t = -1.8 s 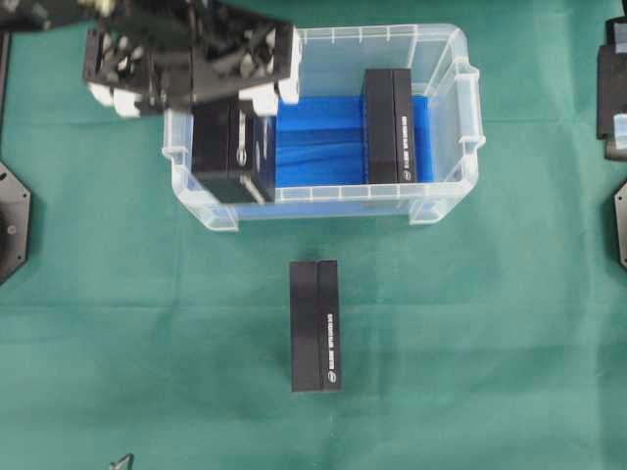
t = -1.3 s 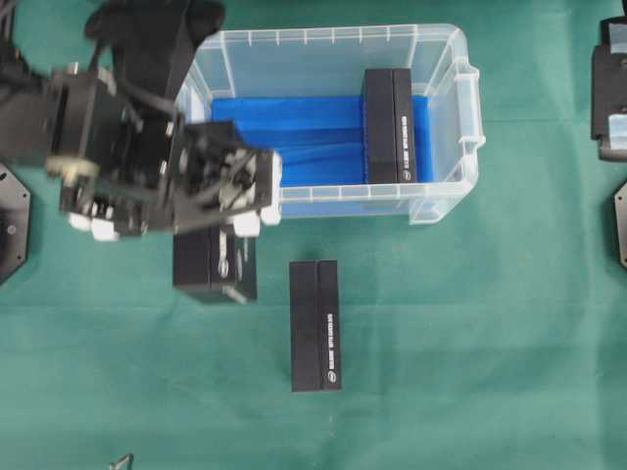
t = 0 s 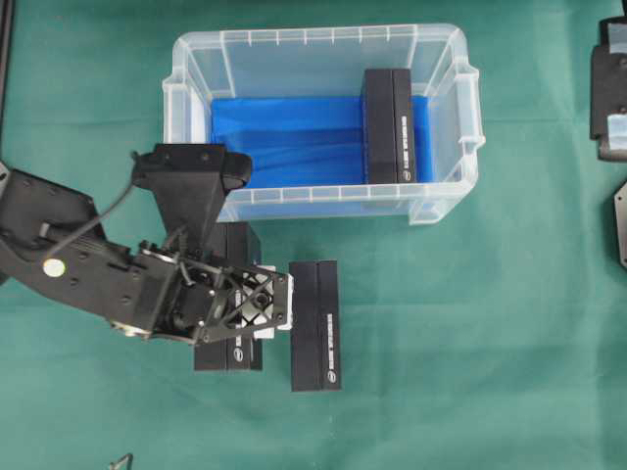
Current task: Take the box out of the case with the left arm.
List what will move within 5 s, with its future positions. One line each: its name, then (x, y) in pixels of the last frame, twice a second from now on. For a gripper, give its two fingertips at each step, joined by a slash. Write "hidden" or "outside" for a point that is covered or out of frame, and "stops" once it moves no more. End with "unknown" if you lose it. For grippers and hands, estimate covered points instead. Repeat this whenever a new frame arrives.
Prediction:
black cardboard box: (228, 296) (230, 305) (229, 311) stops
left gripper: (190, 307)/(259, 307) (195, 312)/(259, 312) (195, 316)/(259, 318) (191, 319)/(262, 322) (185, 318)/(263, 323) (158, 296)/(249, 302) (138, 290)/(235, 298) (54, 287)/(155, 293) (19, 263)/(116, 270) (8, 192)/(106, 196) (6, 129)/(102, 131)

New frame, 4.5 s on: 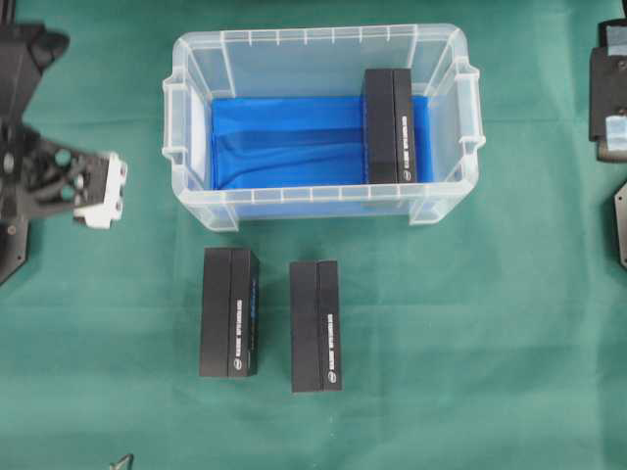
left gripper: (8, 196)/(106, 200) (6, 129)/(102, 131) (6, 127)/(104, 129) (19, 126)/(117, 128) (79, 118)/(181, 121) (159, 107)/(263, 111) (261, 108)/(363, 115) (319, 103)/(418, 114) (341, 104)/(436, 116) (341, 108)/(437, 122) (338, 110)/(433, 123)

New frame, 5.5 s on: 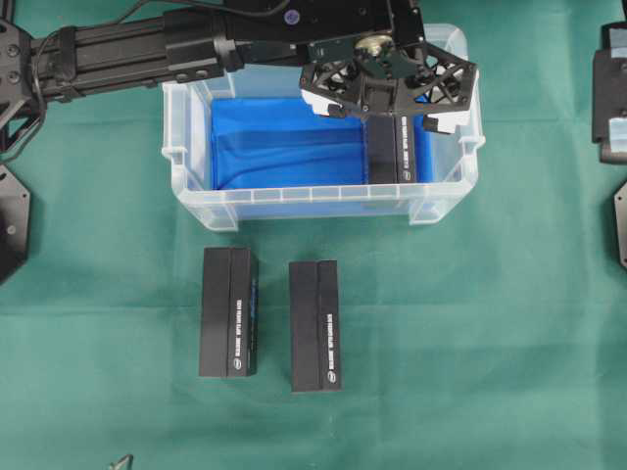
left gripper: (336, 111)/(431, 123) (338, 112)/(432, 124) (340, 113)/(434, 125) (340, 118)/(432, 129) (338, 125)/(426, 132) (340, 130)/(426, 132) (340, 133)/(423, 135) (339, 132)/(418, 133) (350, 132)/(410, 133) (350, 132)/(411, 133) (350, 115)/(419, 114)

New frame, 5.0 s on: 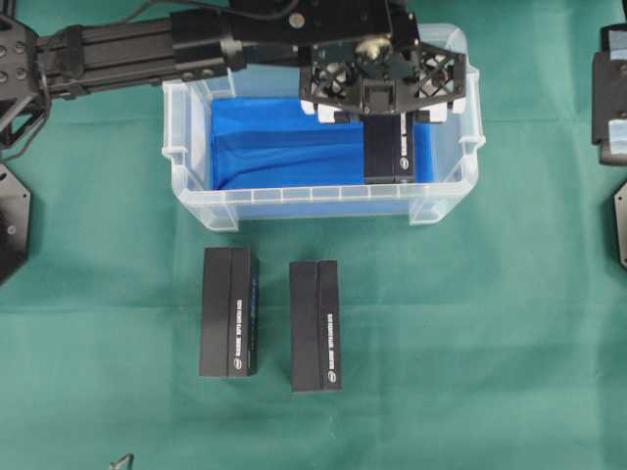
black cardboard box: (389, 120) (397, 106) (397, 97) (398, 94) (398, 94) (398, 94) (398, 94) (405, 140) (409, 237) (404, 300) (397, 301)
left gripper: (350, 117)/(418, 116) (353, 88)/(431, 86) (351, 74)/(433, 71) (351, 69)/(434, 65) (351, 69)/(434, 65) (351, 69)/(434, 65) (351, 69)/(434, 65) (357, 123)/(442, 121) (360, 235)/(447, 238) (356, 299)/(440, 303) (353, 300)/(431, 304)

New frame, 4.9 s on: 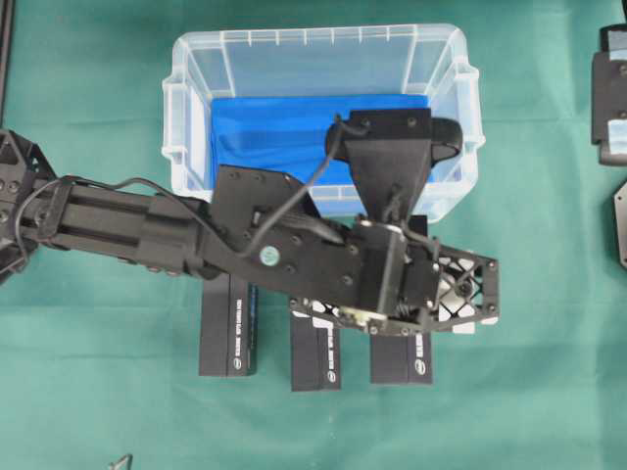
black cardboard box: (401, 300) (379, 308) (373, 312) (381, 318) (385, 324) stops
left gripper: (355, 299)/(436, 303) (343, 306)/(409, 311) (337, 307)/(399, 311) (341, 311)/(406, 316) (341, 312)/(414, 318) (340, 309)/(423, 317) (345, 298)/(439, 311) (342, 297)/(437, 311) (279, 305)/(375, 319) (134, 303)/(234, 316) (52, 294)/(152, 309)

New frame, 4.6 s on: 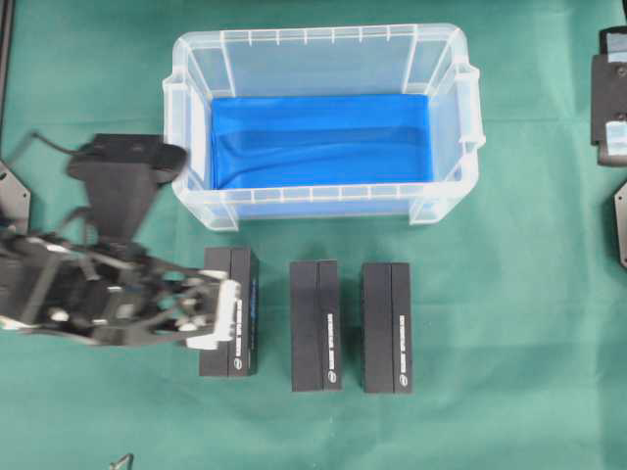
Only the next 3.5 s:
left gripper: (102, 302)/(204, 315) (40, 292)/(140, 307) (11, 257)/(107, 271) (5, 204)/(97, 215) (0, 152)/(86, 160) (0, 141)/(88, 148) stops

